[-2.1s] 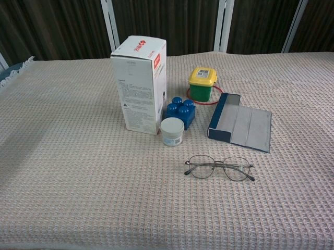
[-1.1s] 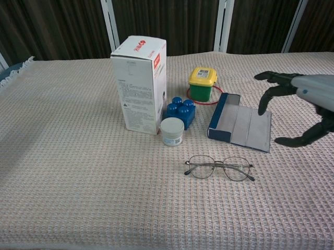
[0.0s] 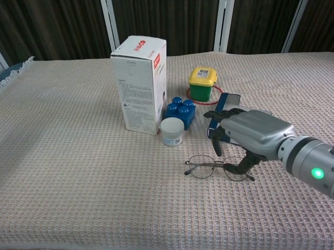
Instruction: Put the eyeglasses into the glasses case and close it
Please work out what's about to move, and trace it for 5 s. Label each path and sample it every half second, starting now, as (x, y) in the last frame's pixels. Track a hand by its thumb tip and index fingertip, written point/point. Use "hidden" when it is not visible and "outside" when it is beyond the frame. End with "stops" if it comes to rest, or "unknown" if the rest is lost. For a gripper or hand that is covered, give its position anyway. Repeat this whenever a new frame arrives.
wire-frame eyeglasses: (219, 168) (219, 167) (220, 169) (223, 165) (241, 141) (254, 121) (250, 114) (244, 116) (238, 120) stops
silver and black robot hand: (224, 166)/(220, 155) (224, 166)/(222, 160) (221, 166)/(221, 163) (223, 161)/(223, 159) (241, 136)/(240, 134) (256, 117)/(255, 114) (252, 110)/(251, 108) (245, 113)/(237, 104) (241, 117)/(220, 97) (248, 113)/(219, 81) (237, 118)/(211, 90)

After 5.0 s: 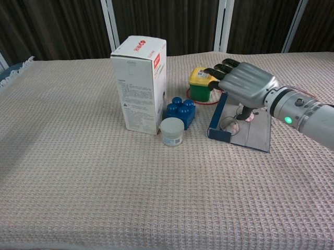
wire-frame eyeglasses: (237, 120) (226, 119) (220, 119) (219, 119) (219, 119) (219, 119) (215, 117) (209, 114) (208, 113) (210, 115) (225, 124)
dark blue glasses case: (240, 123) (240, 123) (235, 123) (234, 123) (234, 123) (234, 123) (230, 121) (224, 118) (218, 116) (218, 116) (235, 124)
thin red ring: (205, 94) (205, 94) (205, 94) (205, 94) (205, 94) (205, 94) (202, 94) (197, 94) stops
silver and black robot hand: (237, 118)/(211, 90) (223, 117)/(210, 100) (224, 114)/(209, 95) (249, 119)/(228, 96) (273, 132)/(252, 113) (270, 135)/(250, 120) (261, 132)/(245, 120) (253, 127)/(242, 117) (240, 119)/(233, 111) (239, 120)/(237, 116) (260, 132)/(258, 127)

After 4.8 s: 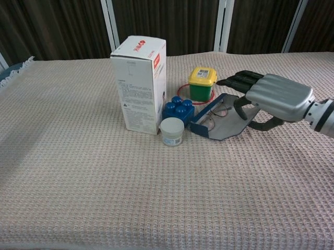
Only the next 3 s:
wire-frame eyeglasses: (214, 116) (239, 133) (232, 133) (233, 129) hidden hidden hidden
dark blue glasses case: (223, 117) (249, 134) (239, 133) (235, 129) stops
silver and black robot hand: (248, 123)/(246, 119) (274, 142)/(272, 137) (252, 131)/(250, 127) (239, 123)/(235, 116) (236, 110)/(220, 87) outside outside

